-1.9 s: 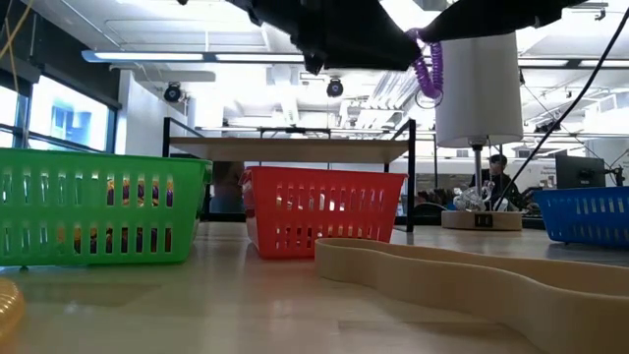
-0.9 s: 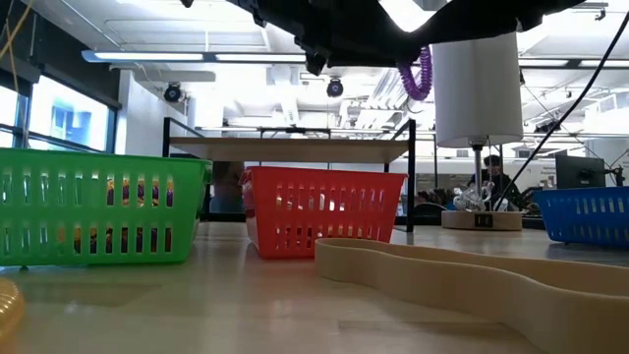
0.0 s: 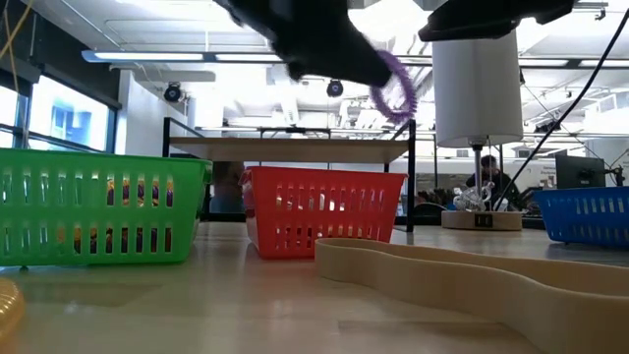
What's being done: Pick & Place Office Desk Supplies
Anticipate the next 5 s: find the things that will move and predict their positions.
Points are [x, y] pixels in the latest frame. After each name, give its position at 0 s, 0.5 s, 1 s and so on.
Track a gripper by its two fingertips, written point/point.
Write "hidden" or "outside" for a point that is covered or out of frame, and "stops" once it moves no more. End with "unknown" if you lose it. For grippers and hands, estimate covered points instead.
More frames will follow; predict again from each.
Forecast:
purple spiral coil keychain: [393, 87] [169, 18] [115, 114] [107, 172] [114, 178] [131, 190] [133, 204] stops
robot's left gripper: [384, 77]/[385, 77] [180, 11]/[178, 6] [115, 109]/[112, 105] [120, 165]/[117, 161] [124, 167]/[121, 163] [171, 182]/[163, 174] [206, 153]/[202, 139] [242, 98]/[245, 84] [257, 85]/[261, 69] [271, 69]/[275, 50] [275, 64]/[280, 44]
robot's right gripper: [429, 25]/[420, 37] [436, 27]/[425, 39] [438, 26]/[427, 41] [438, 27]/[427, 42] [438, 27]/[427, 42] [432, 33]/[423, 47] [427, 41]/[414, 57] outside outside outside outside

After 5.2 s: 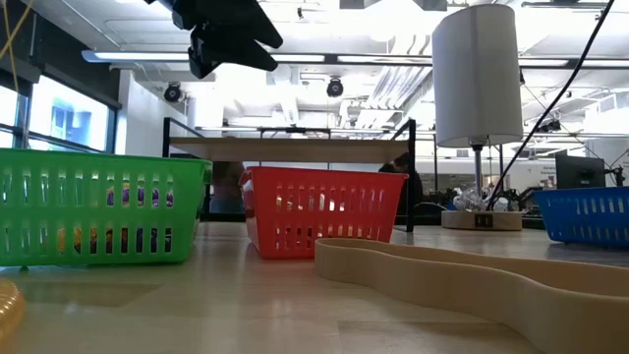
robot's left gripper: [275, 64]/[280, 44] [275, 64]/[280, 44] [274, 63]/[278, 42] [269, 56]/[272, 33] [253, 35]/[250, 5] [241, 21]/outside [246, 63]/[242, 33] [241, 43]/[232, 4] [241, 50]/[229, 8] [242, 46]/[231, 3] [242, 54]/[231, 13]

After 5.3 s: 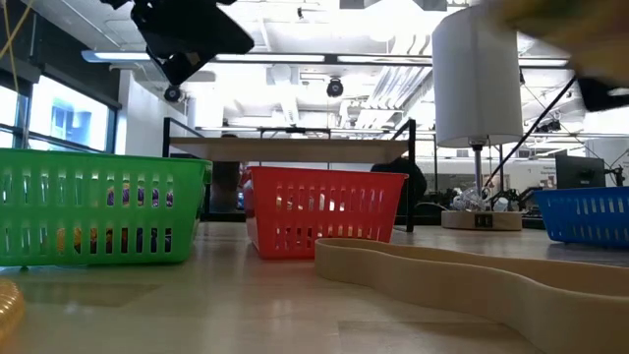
flat white and orange box: [585, 28] [349, 48] [318, 126] [305, 154] [313, 199] stops
robot's left gripper: [247, 44]/outside [254, 26]/outside outside outside outside outside outside outside outside outside outside
robot's right gripper: outside [370, 52]/[368, 68] [324, 121]/[335, 134] [311, 152]/[323, 168] [302, 141]/[329, 175] [306, 19]/[325, 92] outside/[361, 30] outside outside outside outside

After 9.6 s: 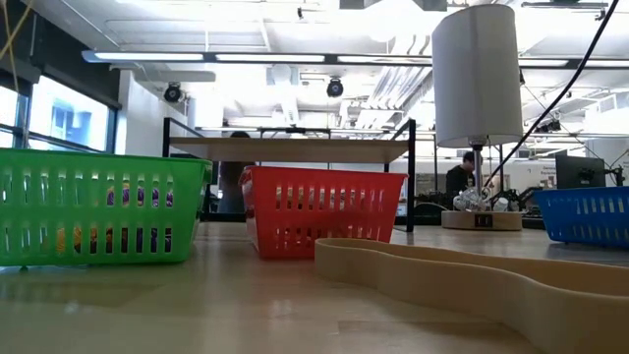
orange spiral coil keychain: hidden hidden hidden hidden hidden hidden [442, 4] [448, 7] [450, 11] [388, 13] [168, 25]
robot's left gripper: outside outside outside outside outside outside [452, 6]/outside [456, 7]/outside outside outside [165, 47]/[163, 44]

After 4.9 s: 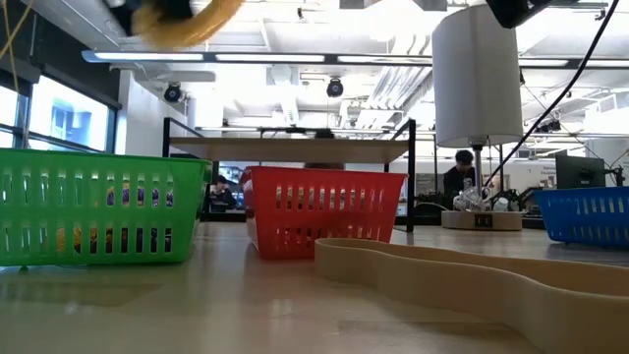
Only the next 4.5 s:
orange spiral coil keychain: [189, 10] [84, 84] [81, 142] [79, 200] [79, 204] [83, 206] stops
robot's left gripper: [199, 24]/[197, 20] [82, 104]/[76, 101] [83, 179]/[80, 179] [81, 188]/[73, 188] [74, 189]/[62, 189] [83, 190]/[72, 190] [78, 133]/[74, 123] outside outside outside

